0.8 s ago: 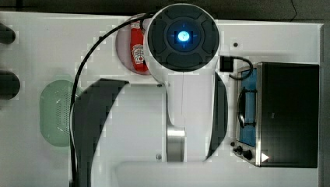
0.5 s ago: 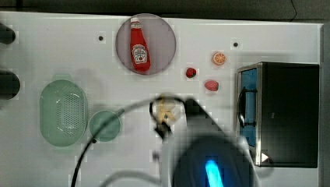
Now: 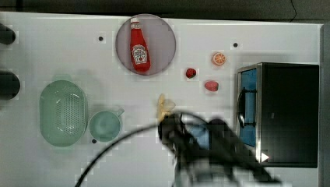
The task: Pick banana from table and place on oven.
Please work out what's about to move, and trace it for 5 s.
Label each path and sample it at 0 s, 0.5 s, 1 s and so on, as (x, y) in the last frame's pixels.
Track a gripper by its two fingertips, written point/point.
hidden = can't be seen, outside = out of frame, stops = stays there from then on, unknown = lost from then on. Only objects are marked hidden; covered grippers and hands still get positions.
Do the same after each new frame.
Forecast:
peeled toy banana: (166, 110) hidden hidden hidden hidden hidden (167, 101) (180, 98) (204, 101) (265, 105) (300, 115)
gripper: (206, 160)/(179, 127) (185, 120)/(165, 98) (175, 121)/(158, 104) (175, 121)/(160, 106) (166, 126)/(153, 113) (166, 120)/(160, 114) (166, 116)/(160, 109) (171, 118)/(162, 109) (195, 131)/(184, 118) (264, 127)/(256, 116) (308, 143)/(297, 135)

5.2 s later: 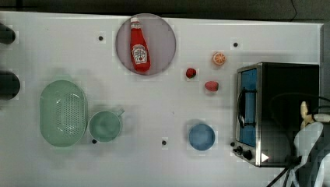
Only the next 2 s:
peeled toy banana: (311, 119) (289, 119) (283, 119) hidden hidden
gripper: (318, 145)/(308, 138) (325, 130)/(303, 118) (322, 133)/(293, 119) (287, 126)/(254, 105) (209, 128)/(177, 99)

